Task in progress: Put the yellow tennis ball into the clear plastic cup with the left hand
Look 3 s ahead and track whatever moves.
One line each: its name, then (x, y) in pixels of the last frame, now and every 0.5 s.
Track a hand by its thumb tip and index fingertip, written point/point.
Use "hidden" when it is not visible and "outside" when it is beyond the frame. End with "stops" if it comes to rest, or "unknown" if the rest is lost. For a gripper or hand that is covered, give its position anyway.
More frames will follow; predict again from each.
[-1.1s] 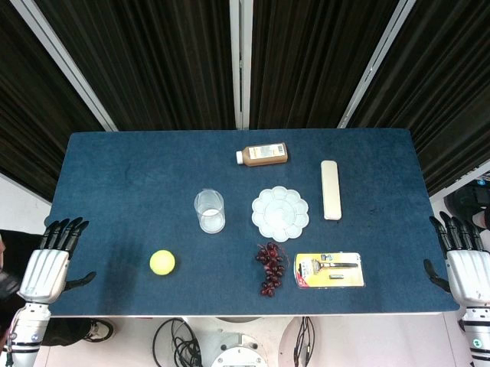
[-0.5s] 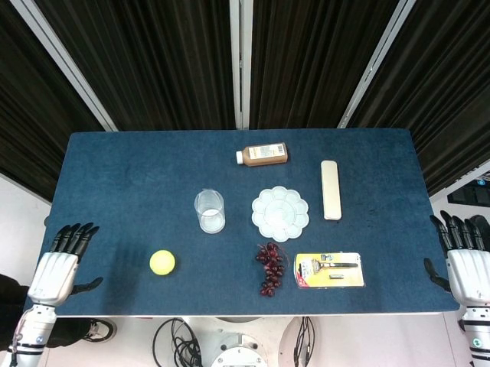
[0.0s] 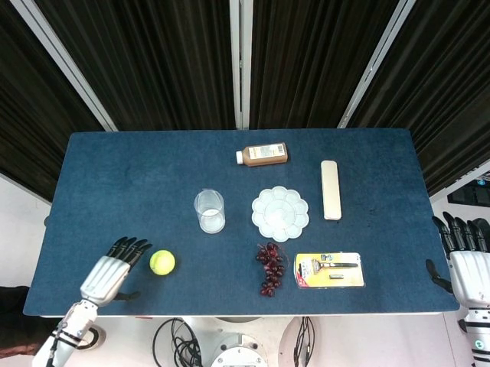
yellow tennis ball: (162, 262) (162, 263) (161, 268) (158, 237) (182, 205) (198, 199) (211, 206)
left robot hand: (139, 294)/(150, 245) (155, 289)/(171, 245) (159, 283)/(168, 255) (158, 252)/(163, 223) (182, 222)/(188, 191) (198, 216)/(204, 185) (204, 214)/(212, 169)
right robot hand: (429, 261)/(434, 217) (431, 259)/(438, 216) (435, 258)/(442, 216) (436, 258)/(443, 216) (433, 257)/(440, 214) (439, 255)/(448, 212) (439, 255)/(448, 212)

